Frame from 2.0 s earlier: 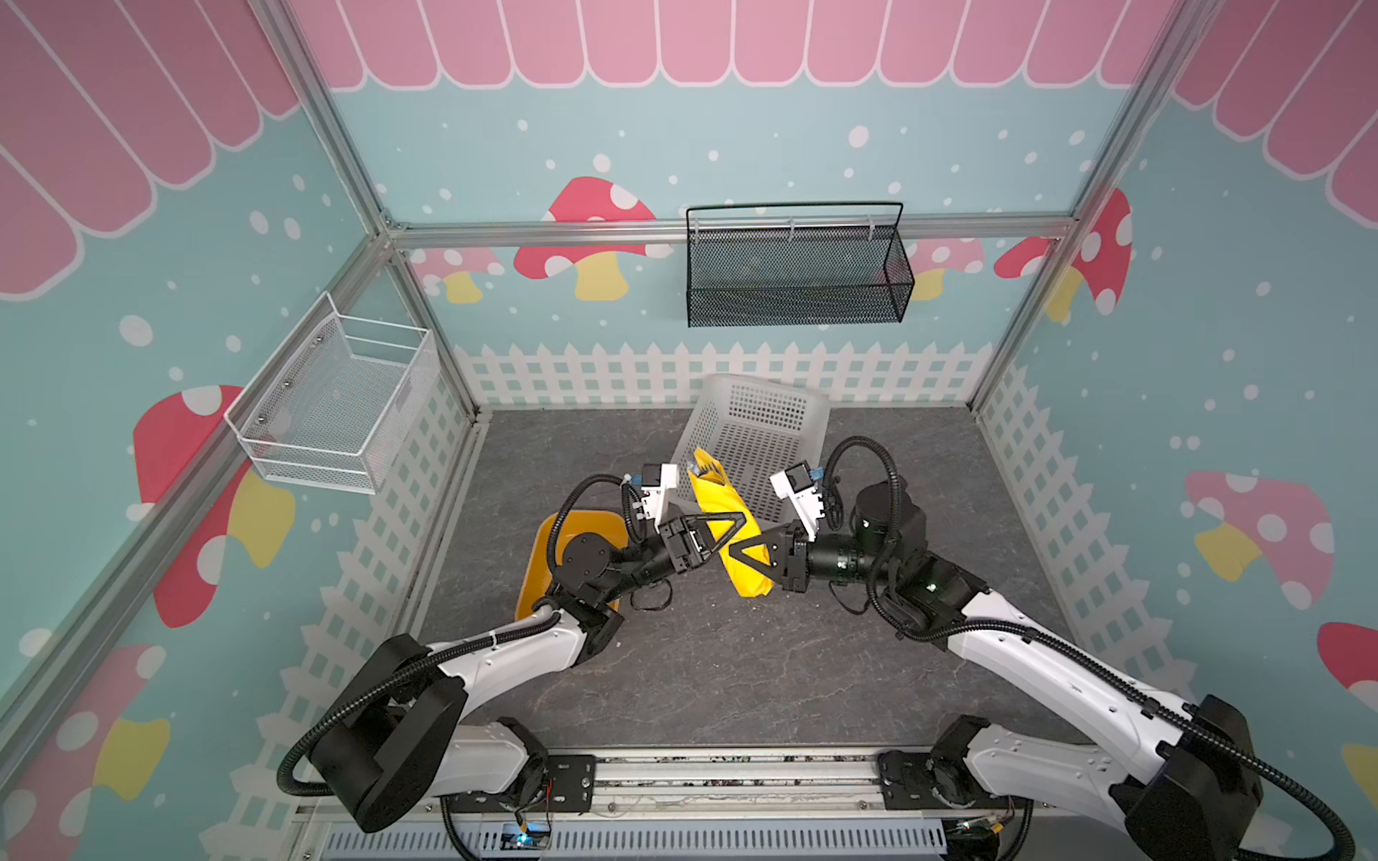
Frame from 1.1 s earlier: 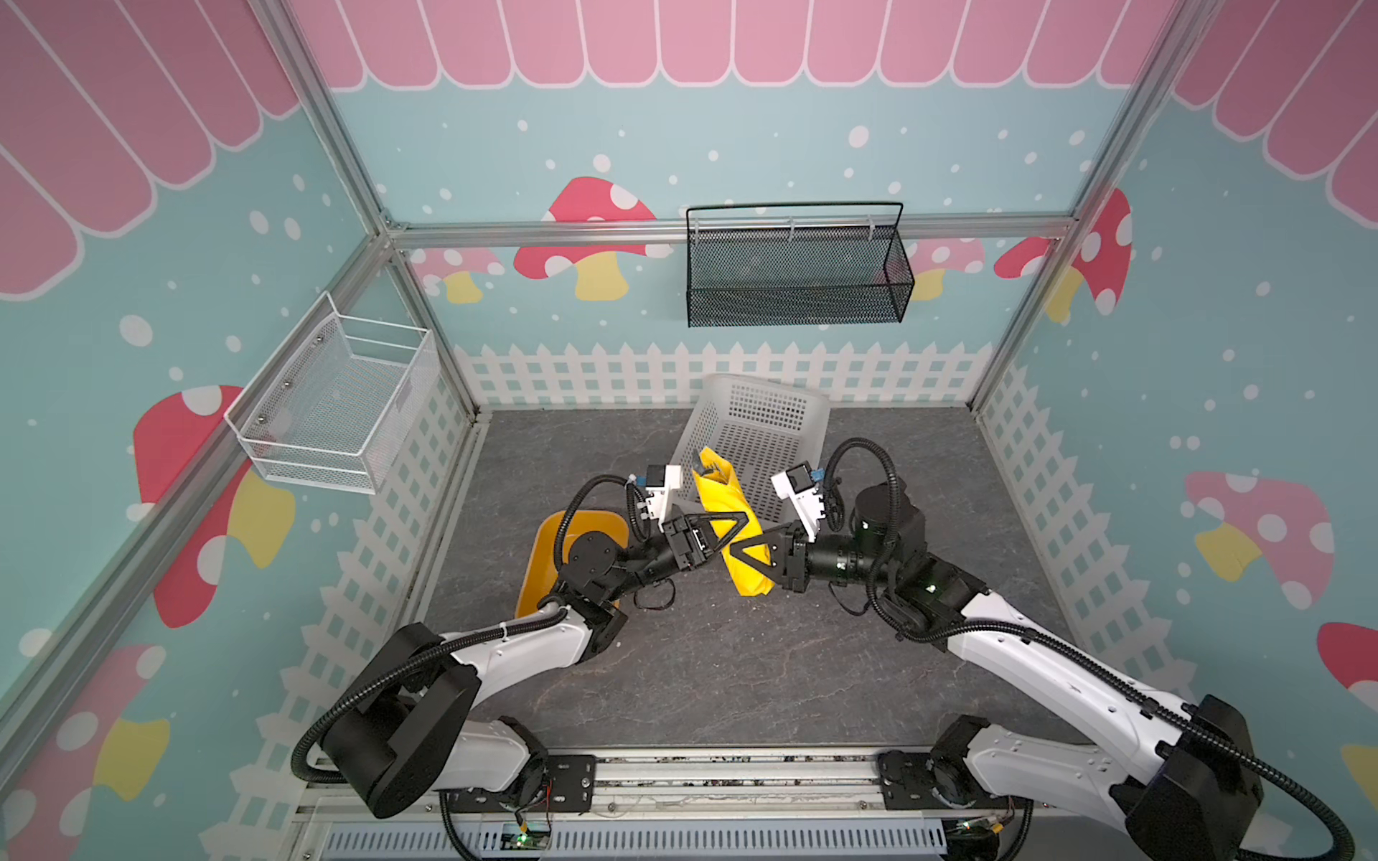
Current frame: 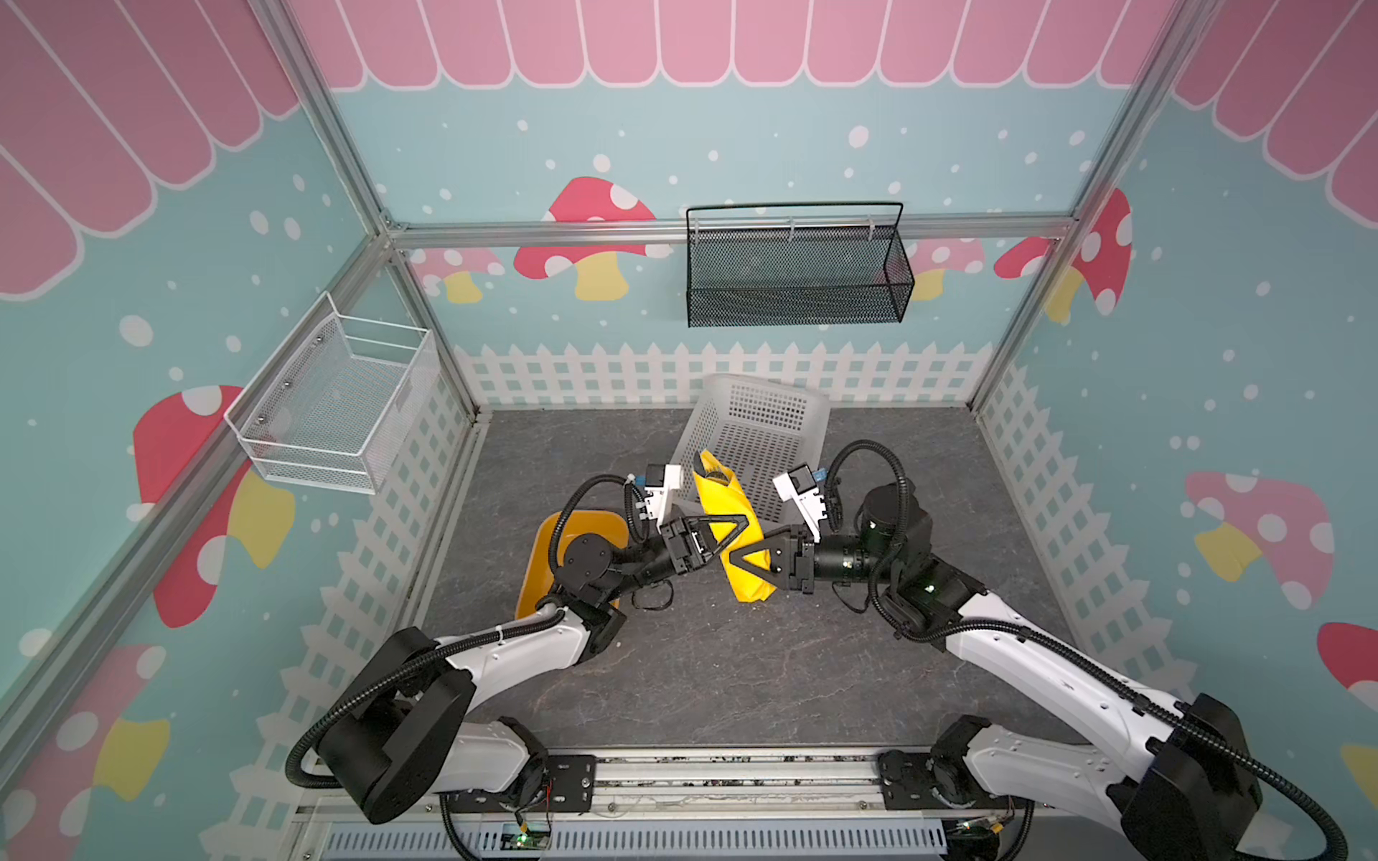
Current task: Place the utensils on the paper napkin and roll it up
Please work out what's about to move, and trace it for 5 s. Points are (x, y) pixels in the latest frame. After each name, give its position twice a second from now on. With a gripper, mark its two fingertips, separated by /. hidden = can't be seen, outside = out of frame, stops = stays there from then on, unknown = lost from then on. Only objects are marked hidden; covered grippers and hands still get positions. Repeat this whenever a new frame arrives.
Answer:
yellow napkin roll with utensils: (734, 527) (731, 526) (730, 518) (730, 518) (730, 518) (730, 517) (731, 517) (728, 517) (725, 516) (720, 512) (717, 499)
robot's right gripper: (729, 562)/(731, 558) (732, 567)/(733, 565) (733, 563)/(734, 562) (733, 562)/(734, 561) (733, 561)/(734, 560) (735, 559)/(736, 558) (736, 559)/(737, 558) (748, 552)/(752, 546) (785, 521)/(798, 519) (815, 518)/(833, 527) (806, 518)/(824, 530)

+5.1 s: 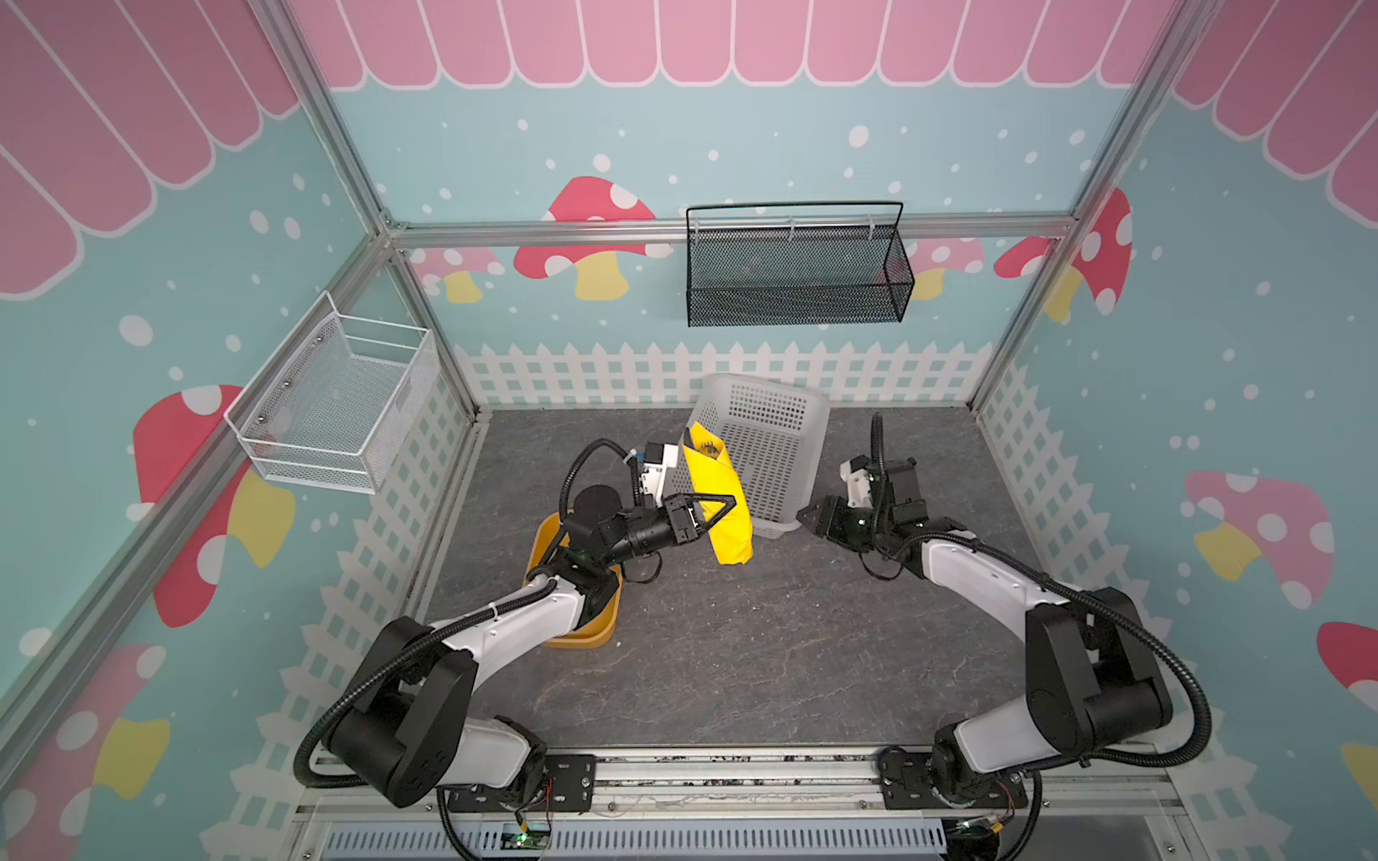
yellow napkin roll with utensils: (717, 493) (728, 485) (738, 480) (748, 492) (758, 504) (769, 512) stops
white perforated plastic basket: (751, 450) (756, 461) (758, 472) (748, 487) (738, 502) stops
robot's left gripper: (733, 502)/(734, 502) (742, 490)/(742, 490) (750, 488)/(751, 487) (764, 506)/(765, 505) (768, 509)/(769, 508) (778, 517)/(779, 517) (788, 511)/(789, 510) (785, 522)/(787, 520) (782, 522)/(789, 518) (772, 520)/(788, 513) (749, 516)/(779, 507)
robot's right gripper: (801, 514)/(819, 525) (798, 505)/(812, 511) (802, 537)/(814, 539) (794, 553)/(811, 555) (797, 544)/(820, 546) (799, 535)/(822, 538) (801, 533)/(825, 537) (806, 525)/(830, 530) stops

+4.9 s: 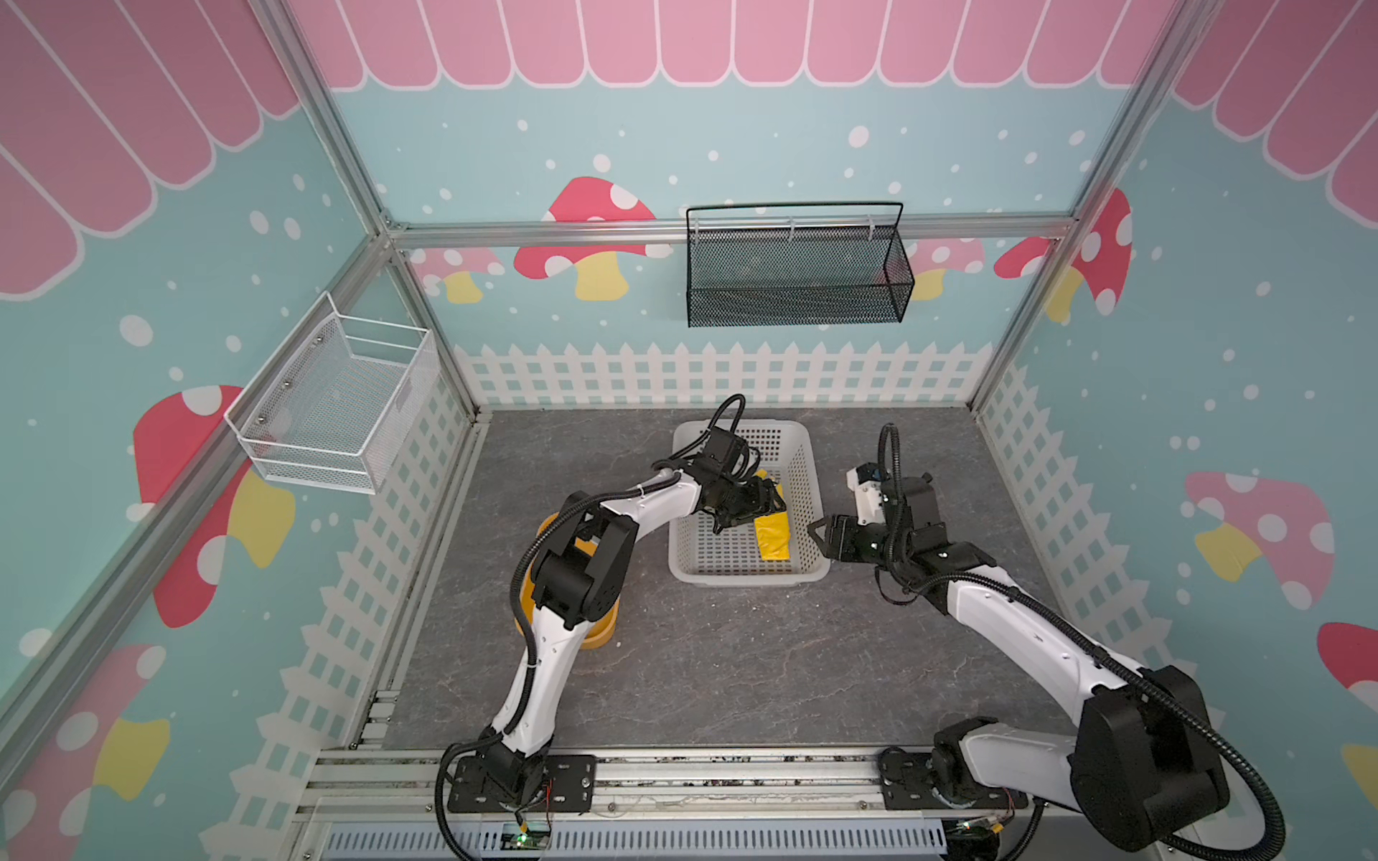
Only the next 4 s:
robot's left gripper: (755, 517)/(783, 507) (750, 502)/(765, 497) (754, 513)/(761, 511) (757, 515)/(769, 511) (718, 482)/(744, 479) (575, 515)/(627, 501) (490, 531)/(544, 508) (509, 526)/(561, 512) (511, 520)/(564, 507)
robot's right gripper: (810, 527)/(835, 532) (811, 527)/(836, 531) (811, 528)/(836, 532) (813, 531)/(838, 536) (871, 509)/(910, 520) (914, 542)/(958, 550) (917, 527)/(962, 534) (902, 517)/(959, 522) (903, 517)/(960, 523)

